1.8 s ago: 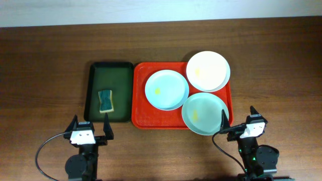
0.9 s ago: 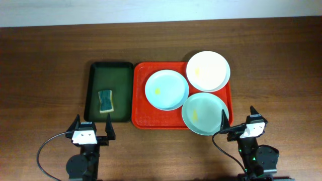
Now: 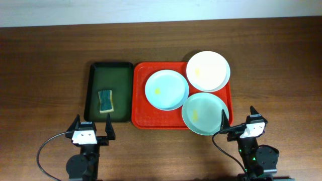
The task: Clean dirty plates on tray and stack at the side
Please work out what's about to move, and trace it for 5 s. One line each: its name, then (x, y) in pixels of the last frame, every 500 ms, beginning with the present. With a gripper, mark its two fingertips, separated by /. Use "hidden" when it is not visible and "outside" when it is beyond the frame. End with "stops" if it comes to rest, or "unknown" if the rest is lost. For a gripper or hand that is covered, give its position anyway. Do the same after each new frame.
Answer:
robot's left gripper: (79, 115)/(107, 114) (79, 115)/(107, 114) (79, 115)/(107, 114) (79, 115)/(107, 114) (79, 115)/(107, 114) (72, 113)/(102, 111) (59, 110)/(95, 111) (79, 94)/(109, 95) (96, 99)/(98, 99) (100, 101)/(106, 100) (99, 100)/(106, 98)

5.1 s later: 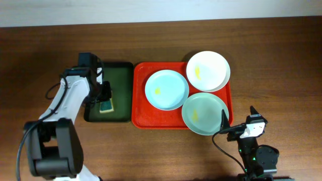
green and yellow sponge: (106, 101) (106, 101) (106, 101) (104, 99) (108, 93) (114, 86) stops
robot's left gripper: (100, 99)/(107, 98) (102, 99)/(109, 98) (104, 102)/(108, 101) (106, 104)/(106, 104) (94, 77)/(94, 77) (113, 85)/(113, 85) (112, 88)/(112, 88) stops

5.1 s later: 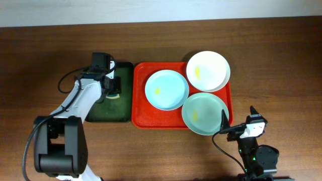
robot's right gripper: (223, 110)/(250, 107) (223, 110)/(250, 107) (223, 110)/(250, 107) (223, 110)/(250, 107) (223, 110)/(250, 107) (223, 110)/(250, 107) (223, 110)/(250, 107) (225, 111)/(253, 104) (214, 66)/(231, 65) (194, 71)/(198, 71) (187, 85)/(194, 85)

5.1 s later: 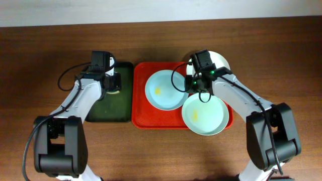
green and yellow sponge: (113, 83) (113, 83) (113, 83) (113, 83) (112, 81) (109, 71) (124, 78) (139, 85) (148, 88) stops
light blue plate: (167, 90) (167, 90) (162, 92) (162, 92) (162, 92) (161, 94) stops
robot's left gripper: (112, 82)/(112, 82) (112, 82)/(112, 82) (112, 82)/(112, 82) (112, 82)/(112, 82) (112, 82)/(112, 82) (110, 71)/(110, 71) (153, 88)/(153, 88) (150, 88)/(150, 88) (150, 88)/(150, 88) (148, 88)/(148, 88) (158, 92)/(158, 92)
robot's right gripper: (187, 86)/(193, 86) (185, 88)/(189, 88) (183, 93)/(184, 93) (182, 90)/(185, 91) (184, 92)/(184, 92) (181, 94)/(182, 94) (181, 94)/(182, 94) (179, 93)/(182, 93) (180, 93)/(182, 93) stops

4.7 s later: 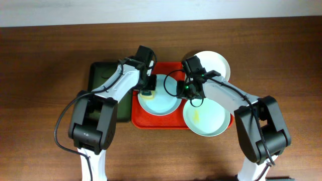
green and yellow sponge: (147, 89) (146, 88) (147, 91) (153, 94) (153, 89) (154, 89) (152, 88) (153, 88) (160, 90) (153, 85) (152, 82)
robot's left gripper: (149, 89)/(149, 89) (153, 88)/(153, 88) (149, 91)/(149, 91) (154, 93)/(154, 93) (153, 85)/(153, 85) (155, 90)/(155, 90) (159, 88)/(159, 88) (152, 87)/(152, 87) (162, 89)/(162, 89) (152, 86)/(152, 86) (168, 94)/(168, 94)

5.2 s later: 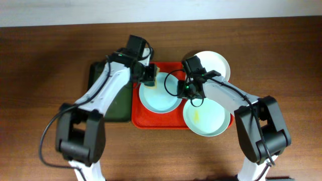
green and yellow sponge: (151, 78) (112, 88) (113, 92) (113, 92) (113, 92) (113, 92) (113, 92) hidden hidden hidden (113, 92)
light blue plate: (160, 93) (160, 93) (160, 93) (160, 93) (161, 92) (158, 91) (133, 85) (113, 81) (110, 72) (117, 65) (136, 66)
robot's left gripper: (154, 78)/(154, 78) (112, 87)/(112, 87) (104, 89)/(118, 87) (39, 77)/(66, 65) (20, 87)/(47, 72) stops
robot's right gripper: (182, 94)/(182, 94) (182, 94)/(182, 94) (182, 94)/(182, 94) (180, 94)/(185, 95) (181, 95)/(184, 96) (185, 82)/(185, 82) (152, 78)/(152, 78) (132, 74)/(132, 74) (125, 65)/(125, 65) (126, 62)/(126, 62) (144, 68)/(144, 68)

